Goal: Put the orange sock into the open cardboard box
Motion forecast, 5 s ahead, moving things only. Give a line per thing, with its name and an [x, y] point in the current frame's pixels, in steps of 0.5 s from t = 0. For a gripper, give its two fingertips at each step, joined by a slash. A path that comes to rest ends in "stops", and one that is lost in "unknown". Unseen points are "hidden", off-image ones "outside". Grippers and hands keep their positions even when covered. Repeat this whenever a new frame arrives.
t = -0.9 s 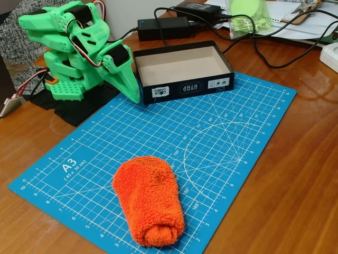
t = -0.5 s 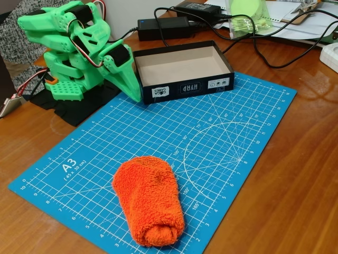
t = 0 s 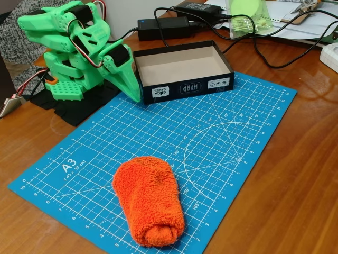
orange sock: [149, 200] [149, 200] [149, 200] [149, 200] [149, 200] [149, 200] [149, 200] [144, 202] [140, 203] [135, 200] [166, 126]
gripper: [139, 100]/[139, 100] [139, 101]/[139, 101] [139, 100]/[139, 100] [120, 78]/[135, 63] [101, 136]/[128, 134] [87, 180]/[121, 182] [142, 182]/[175, 179] [134, 197]/[166, 196] [131, 203]/[161, 203] [132, 200]/[135, 200] [167, 129]/[169, 129]

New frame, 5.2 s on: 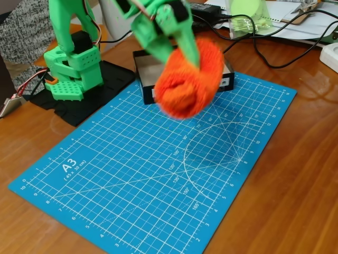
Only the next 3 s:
orange sock: [189, 78] [186, 54] [182, 37] [181, 55] [188, 62] [185, 66] [185, 66]
gripper: [197, 73]/[198, 72] [200, 21]/[201, 20] [179, 35]/[180, 33] [176, 61]/[176, 60] [183, 62]/[183, 53] [190, 30]/[193, 23] [165, 12]/[165, 12]

